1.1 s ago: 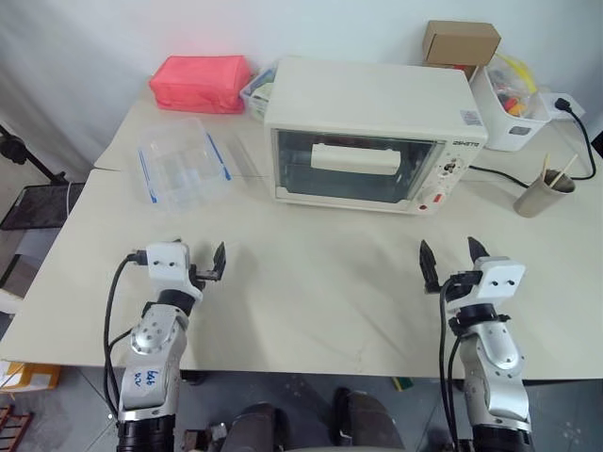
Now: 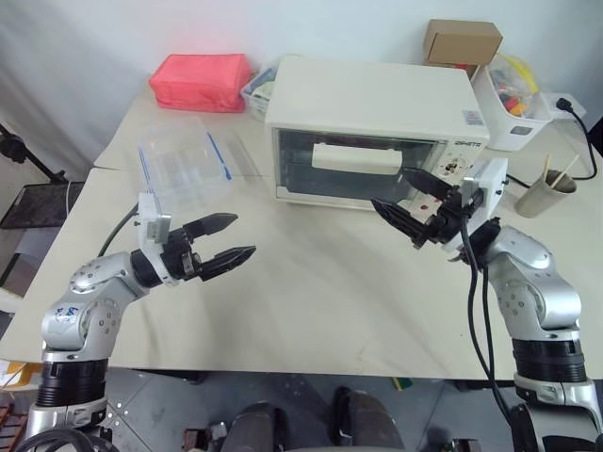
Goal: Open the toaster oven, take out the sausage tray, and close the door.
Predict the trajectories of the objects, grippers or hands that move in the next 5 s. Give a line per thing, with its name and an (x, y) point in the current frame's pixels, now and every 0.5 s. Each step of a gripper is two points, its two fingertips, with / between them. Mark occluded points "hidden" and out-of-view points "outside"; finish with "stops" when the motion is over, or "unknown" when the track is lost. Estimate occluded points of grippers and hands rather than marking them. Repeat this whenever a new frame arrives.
glass oven door with white handle: (351, 169) (347, 181) (350, 198) (355, 213) (353, 232) (346, 240) (343, 238) (337, 238) stops
metal tray with sausages: hidden (351, 131) (354, 131) (363, 132) (365, 132) (357, 132) (355, 132) (348, 131) (348, 133) (350, 143) (352, 181)
left gripper: (238, 217)/(256, 248) (236, 204)/(257, 232) (263, 159)/(270, 166) (297, 178)/(299, 183) (306, 213)/(307, 217) (289, 237)/(295, 245) (251, 218)/(275, 244) (256, 203)/(283, 228) (277, 155)/(303, 179) (289, 143)/(308, 162) (281, 174)/(291, 186)
right gripper: (371, 199)/(400, 169) (354, 237)/(382, 201) (352, 253)/(381, 212) (385, 280)/(418, 241) (427, 291)/(467, 255) (399, 236)/(442, 199) (321, 179)/(355, 153) (333, 156)/(352, 143) (333, 155)/(341, 148) (333, 175)/(334, 169) (339, 214)/(339, 208)

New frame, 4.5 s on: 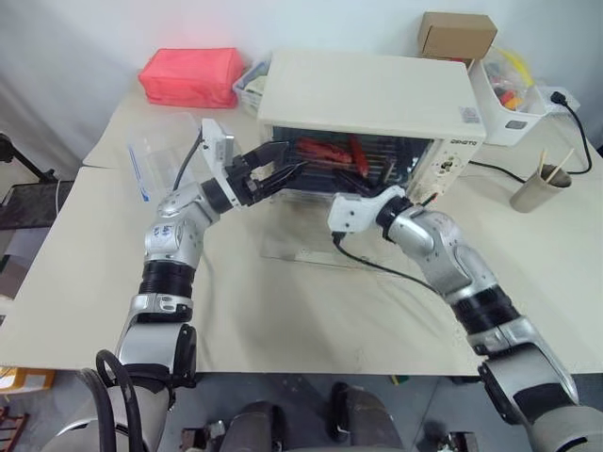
glass oven door with white handle: (336, 235) (338, 235) (341, 235) (341, 234) (341, 234) (341, 234) (340, 234) (339, 231) (343, 218) (357, 173) (363, 169)
metal tray with sausages: (350, 143) (352, 181) (354, 218) (345, 228) (335, 231) (310, 231) (247, 244) (198, 241) (183, 242) (220, 250) (274, 264)
left gripper: (289, 143)/(308, 162) (281, 174)/(291, 186) (272, 206)/(275, 210) (279, 222)/(277, 227) (287, 236)/(284, 242) (271, 241)/(269, 246) (218, 261)/(217, 266) (184, 264)/(185, 270) (172, 267)/(174, 272) (202, 270)/(203, 276) (250, 274)/(248, 279)
right gripper: (333, 175)/(334, 169) (339, 214)/(339, 208) (345, 253)/(344, 247) (338, 265)/(337, 258) (328, 271)/(328, 263) (342, 277)/(344, 262) (417, 266)/(416, 263) (432, 270)/(433, 267) (405, 239)/(407, 235) (431, 242)/(439, 229) (433, 295)/(448, 267)

